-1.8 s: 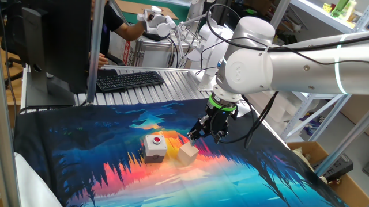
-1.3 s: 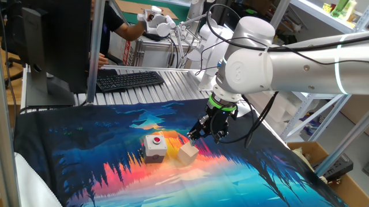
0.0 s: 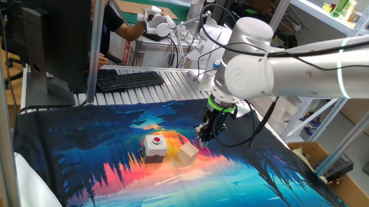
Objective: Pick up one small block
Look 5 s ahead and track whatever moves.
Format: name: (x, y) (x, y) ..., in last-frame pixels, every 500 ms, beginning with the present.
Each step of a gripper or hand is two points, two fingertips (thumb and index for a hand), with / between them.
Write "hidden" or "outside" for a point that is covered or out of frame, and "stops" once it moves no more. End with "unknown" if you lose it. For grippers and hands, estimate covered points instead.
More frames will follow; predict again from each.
black robot gripper: (202, 148)/(204, 147) (202, 148)/(204, 147) (201, 146)/(202, 145) (199, 143)/(201, 143) (195, 140)/(197, 139) (191, 136)/(193, 136) (191, 137)/(193, 136) (192, 137)/(194, 137) (195, 138)/(196, 138) stops
human hand on the right: (149, 16)/(155, 16) (149, 16)/(155, 16) (149, 16)/(154, 16) (149, 16)/(154, 15) (147, 16)/(153, 15) (146, 17)/(152, 16) (147, 18)/(153, 17) (148, 20)/(158, 16) (150, 20)/(162, 15) stops

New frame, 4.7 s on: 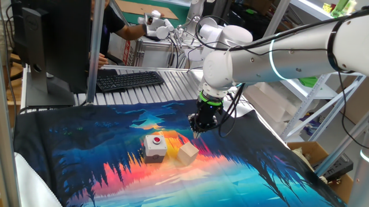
black robot gripper: (194, 139)/(196, 139) (194, 141)/(195, 141) (195, 143)/(197, 143) (195, 145)/(197, 146) (193, 145)/(197, 147) (188, 143)/(201, 150) (182, 140)/(203, 151) (179, 138)/(202, 151) (178, 141)/(201, 153) stops
human hand on the right: (149, 20)/(162, 15) (149, 22)/(163, 16) (148, 24)/(165, 19) (148, 25)/(165, 20) (147, 25)/(164, 20) (147, 25)/(164, 21) (145, 25)/(163, 21) (144, 25)/(162, 21) (144, 27)/(161, 23) stops

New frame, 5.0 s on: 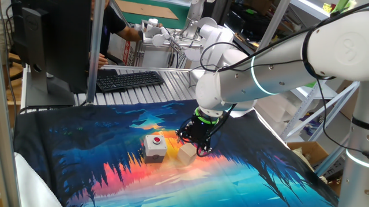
human hand on the right: (144, 29)/(161, 25) (144, 29)/(161, 25) (144, 28)/(161, 24) (146, 24)/(162, 20) stops

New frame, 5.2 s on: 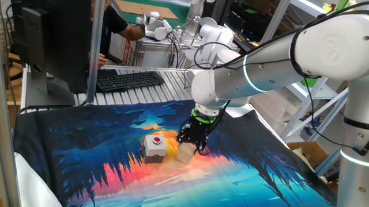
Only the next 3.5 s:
small wooden block: (186, 153) (190, 148) (195, 146) (201, 143) (206, 141) (208, 141) (211, 140) (213, 140)
black robot gripper: (178, 149)/(194, 156) (182, 145)/(198, 151) (187, 144)/(203, 146) (194, 142)/(209, 140) (198, 141)/(213, 136) (202, 141)/(214, 136) (205, 141)/(216, 135) (207, 141)/(217, 135)
human hand on the left: (105, 56)/(108, 60) (105, 56)/(108, 60) (105, 56)/(108, 60) (105, 56)/(108, 60) (108, 56)/(111, 60) (121, 59)/(125, 62) (133, 61)/(140, 64) (141, 63)/(149, 65)
human hand on the right: (146, 23)/(162, 18) (150, 17)/(162, 13) (152, 15)/(162, 12) (155, 12)/(162, 9) (156, 10)/(163, 8) stops

